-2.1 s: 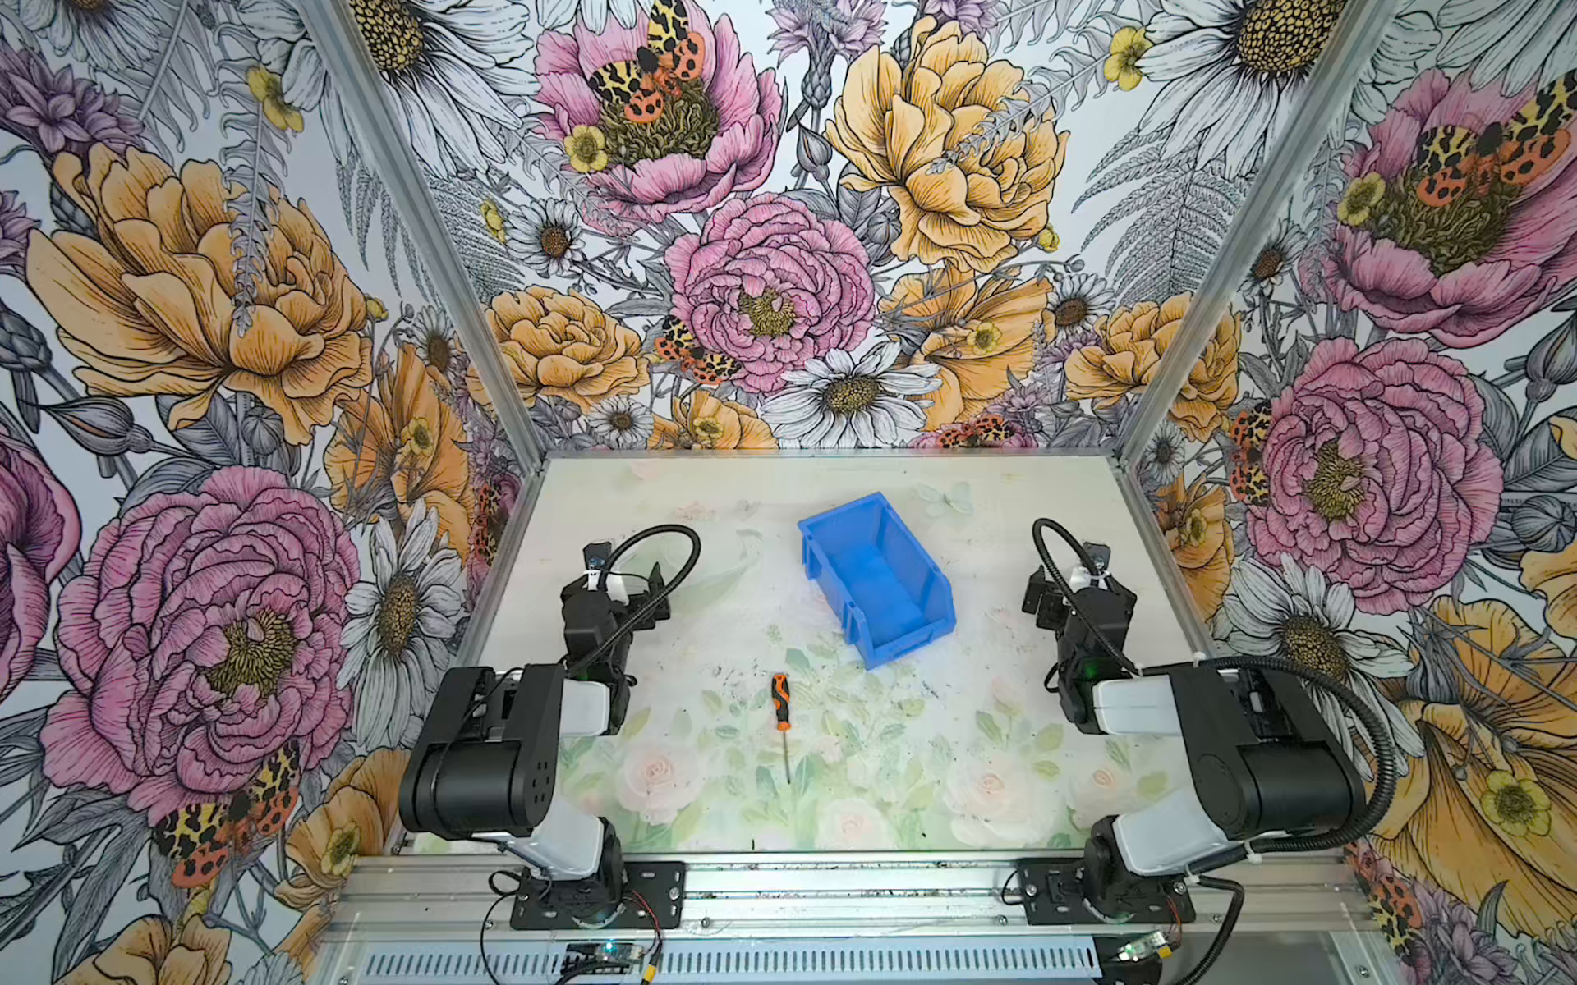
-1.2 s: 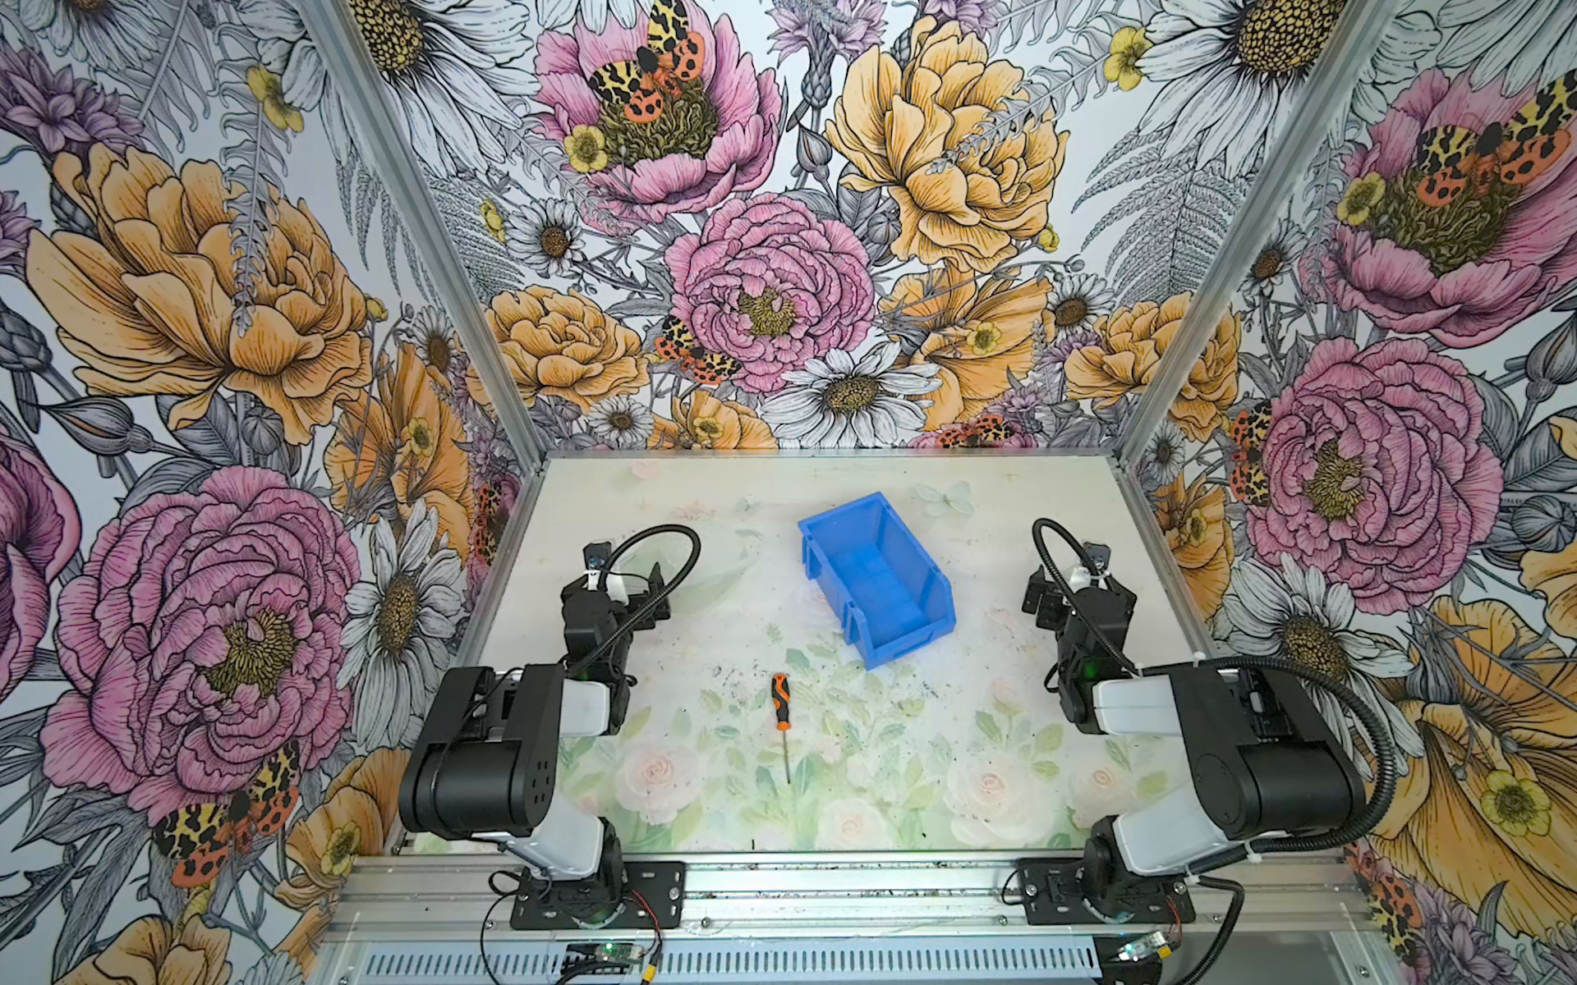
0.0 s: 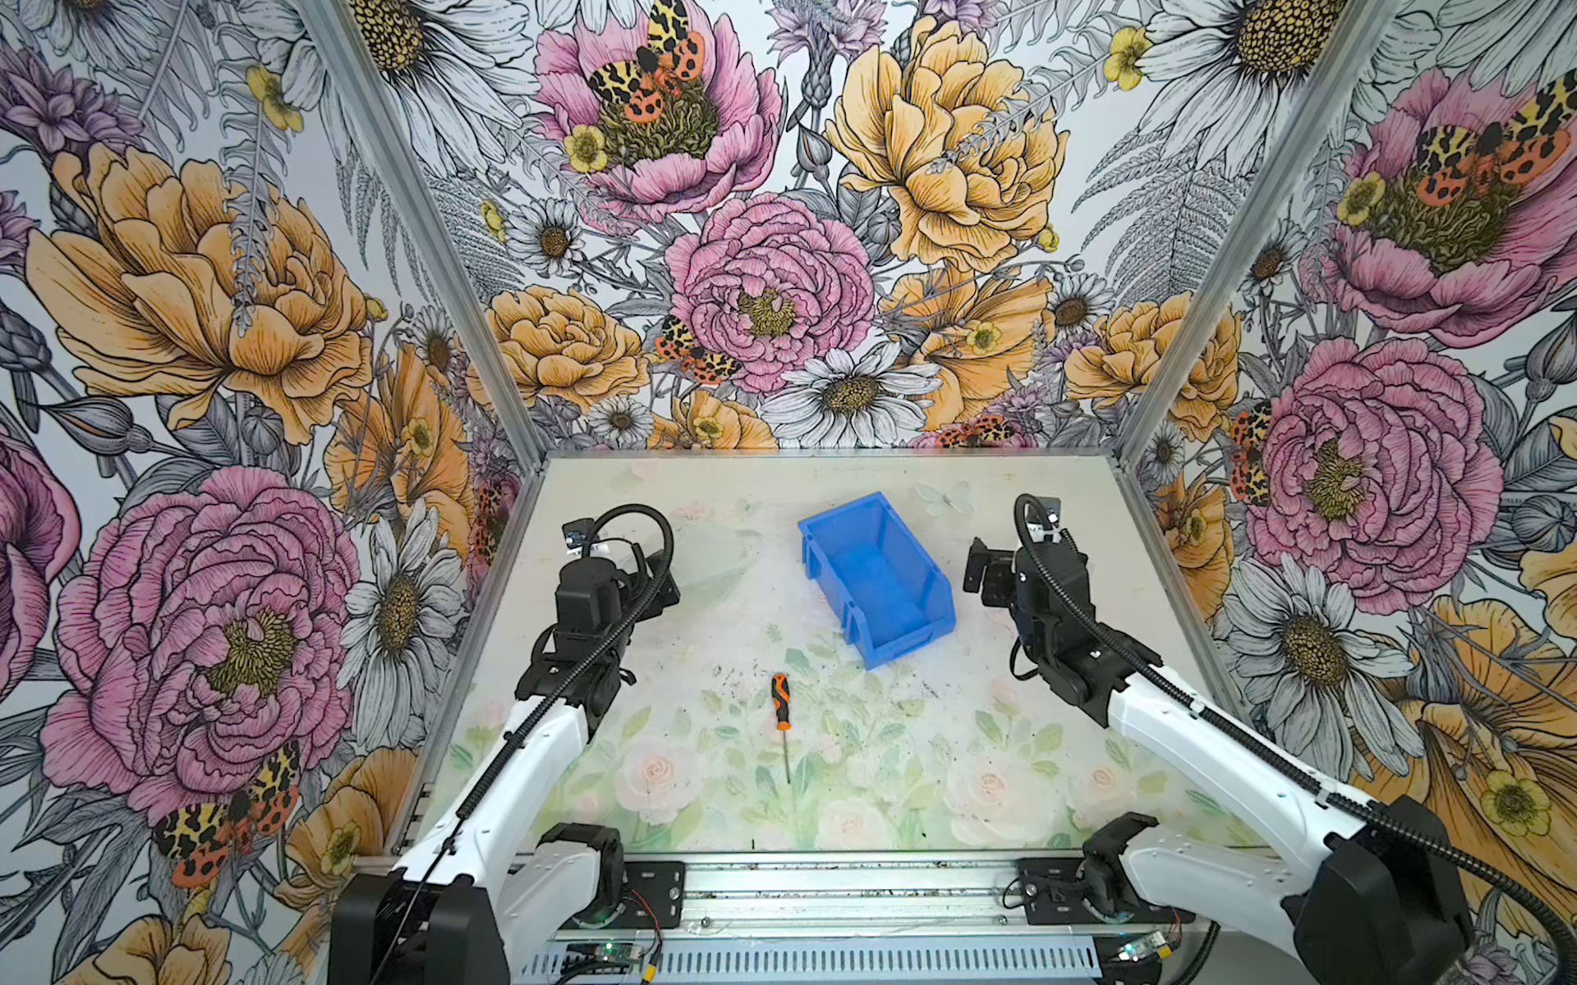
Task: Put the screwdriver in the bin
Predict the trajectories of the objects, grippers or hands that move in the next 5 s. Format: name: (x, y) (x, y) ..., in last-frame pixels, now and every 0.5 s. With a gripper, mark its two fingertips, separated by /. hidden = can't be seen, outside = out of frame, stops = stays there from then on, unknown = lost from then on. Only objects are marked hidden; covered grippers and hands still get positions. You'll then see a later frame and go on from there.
orange and black screwdriver: (781, 717) (781, 717) (781, 717) (781, 717) (788, 716) (798, 712) hidden (856, 601) (894, 552) (888, 541) (885, 558)
left gripper: (628, 557)/(665, 554) (646, 598)/(680, 598) (643, 613)/(675, 618) (648, 616)/(680, 623) (661, 619)/(690, 626) (665, 621)/(692, 628) (672, 620)/(700, 626) (711, 615)/(746, 618) (764, 607)/(802, 613) (789, 597)/(827, 605) (801, 592)/(838, 601)
right gripper: (976, 542)/(1015, 549) (833, 635)/(870, 628) (766, 689)/(801, 680) (761, 707)/(796, 697) (773, 706)/(792, 700) (781, 696)/(801, 689) (798, 659)/(818, 653) (841, 585)/(861, 581) (879, 536)/(899, 531) (872, 526)/(892, 521) (866, 543)/(886, 536)

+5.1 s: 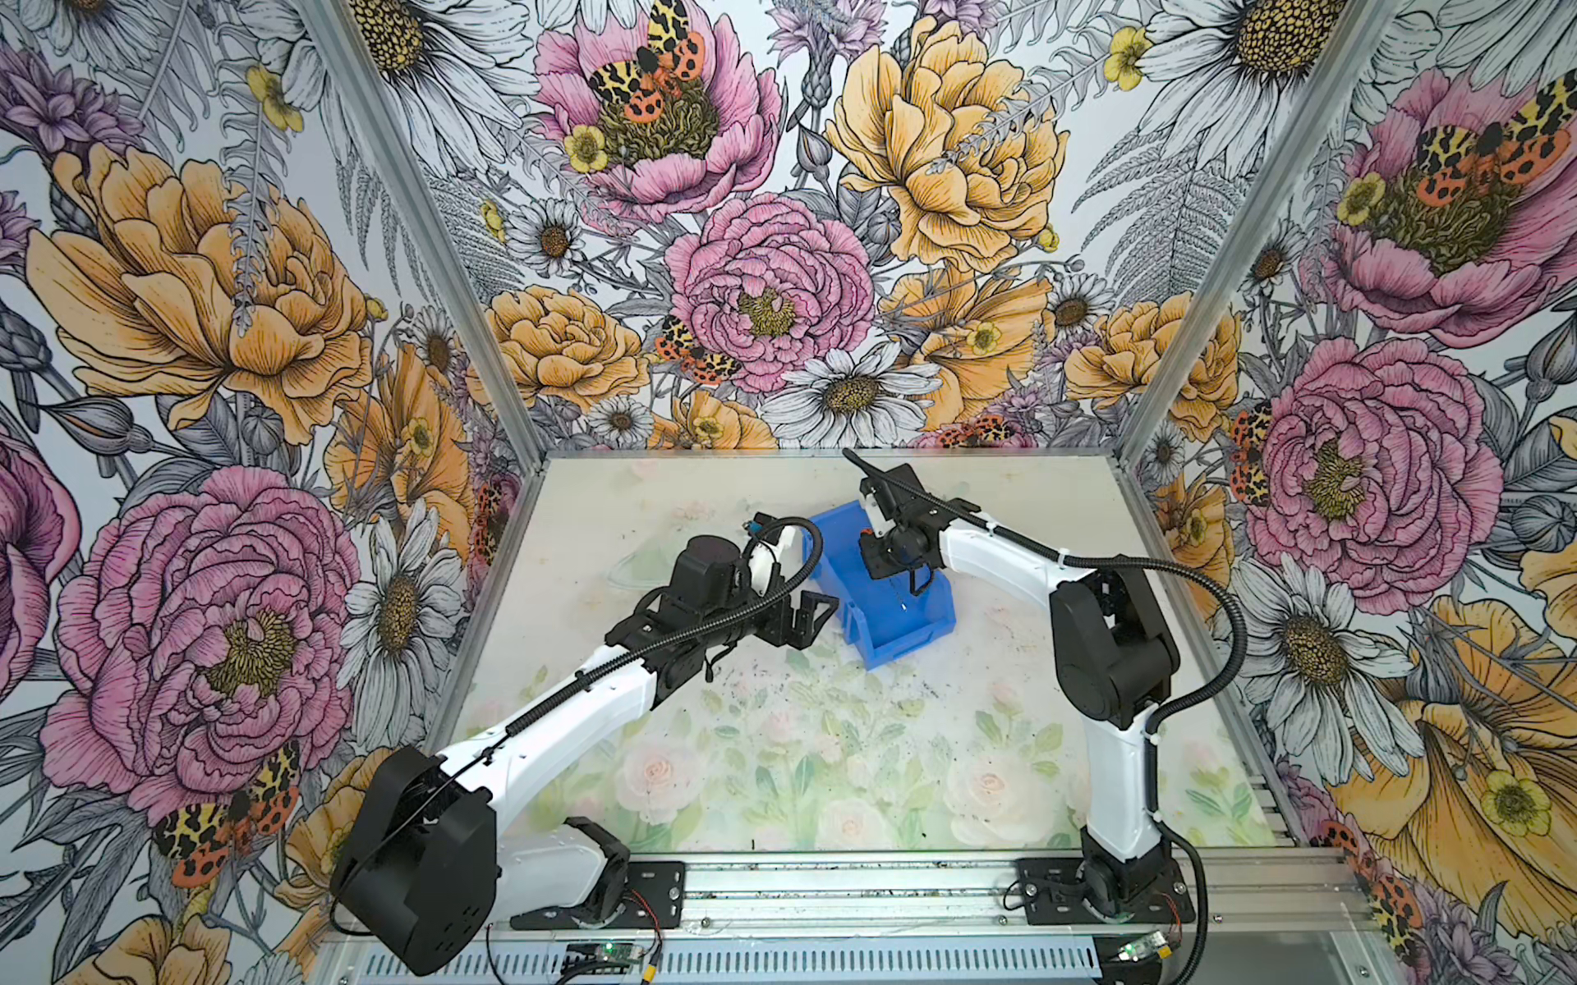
left gripper: (803, 591)/(840, 601) (793, 591)/(830, 601) (788, 593)/(825, 603) (778, 595)/(815, 603) (765, 601)/(804, 608) (734, 605)/(776, 613) (674, 601)/(714, 605) (626, 610)/(669, 608) (614, 618)/(658, 613) (610, 585)/(656, 580) (607, 569)/(654, 564)
right gripper: (865, 547)/(885, 539) (857, 571)/(877, 561) (857, 576)/(877, 566) (854, 580)/(882, 566) (849, 573)/(885, 560) (858, 556)/(897, 548) (915, 567)/(954, 565) (992, 582)/(1033, 585) (1021, 590)/(1063, 594) (1025, 581)/(1067, 583) (1031, 573)/(1074, 575)

